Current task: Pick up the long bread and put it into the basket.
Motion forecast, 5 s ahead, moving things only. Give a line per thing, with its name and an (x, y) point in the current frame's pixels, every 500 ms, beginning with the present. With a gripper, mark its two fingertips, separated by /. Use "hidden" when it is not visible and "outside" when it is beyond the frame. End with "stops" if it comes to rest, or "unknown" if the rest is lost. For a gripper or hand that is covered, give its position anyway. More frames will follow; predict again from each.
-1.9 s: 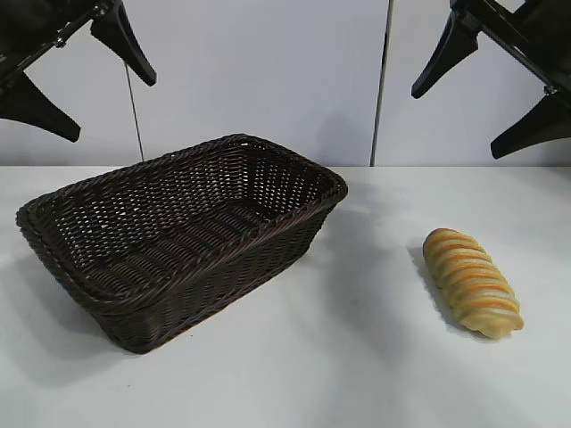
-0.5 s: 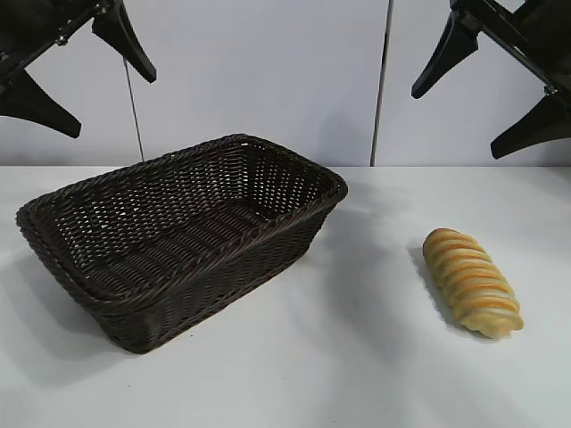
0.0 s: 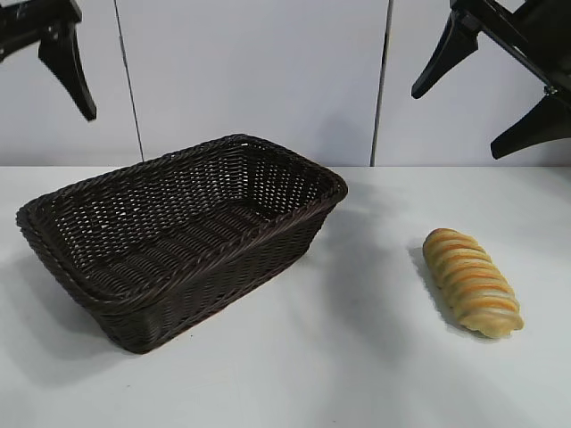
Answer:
dark wicker basket: (182, 241) (182, 241) (182, 241) (183, 240) (219, 234) (241, 180) (246, 240) (252, 244) stops
left gripper: (92, 119)/(0, 160) (102, 210)/(0, 265) (121, 257)/(20, 309) (97, 277)/(58, 302) (101, 251)/(69, 263) (131, 185)/(102, 194) (141, 235)/(116, 242) (164, 202)/(105, 218) (129, 149)/(61, 163) (51, 95)/(0, 98) outside

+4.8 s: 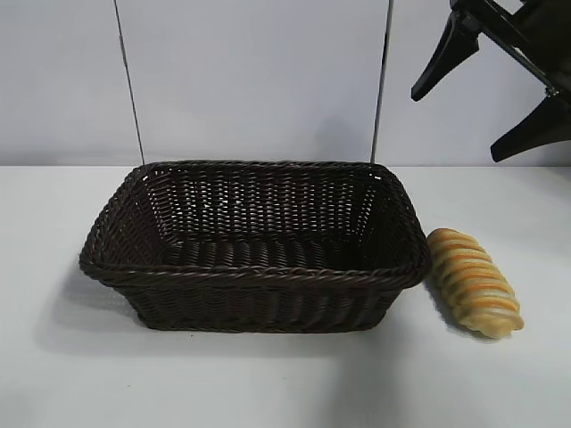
long ridged bread: (473, 283) (473, 283) (473, 283) (473, 283) (473, 283) (473, 283) (473, 283) (473, 283) (473, 283) (472, 272) (471, 247)
right gripper: (414, 98)/(494, 159) (414, 100)/(494, 160) (414, 101)/(494, 160) (414, 101)/(494, 160) (414, 102)/(494, 160) (415, 103)/(495, 160) (449, 134)/(531, 165) (486, 187)/(569, 191) (477, 226)/(563, 234) (464, 239)/(542, 248) (459, 226)/(515, 227)

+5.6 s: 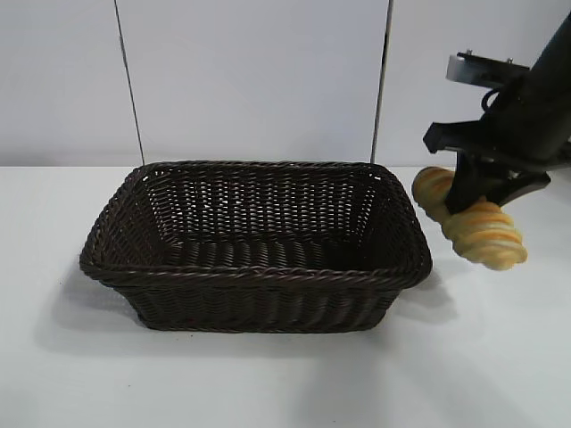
long ridged bread: (469, 218) (398, 169) (330, 141) (285, 191) (272, 258) (265, 275) stops
right gripper: (452, 210)/(484, 203) (381, 162)/(414, 154) (317, 136)/(348, 127) (283, 195)/(300, 184) (267, 239)/(294, 217) (261, 156)/(323, 131) (353, 75)/(435, 62) outside outside outside outside

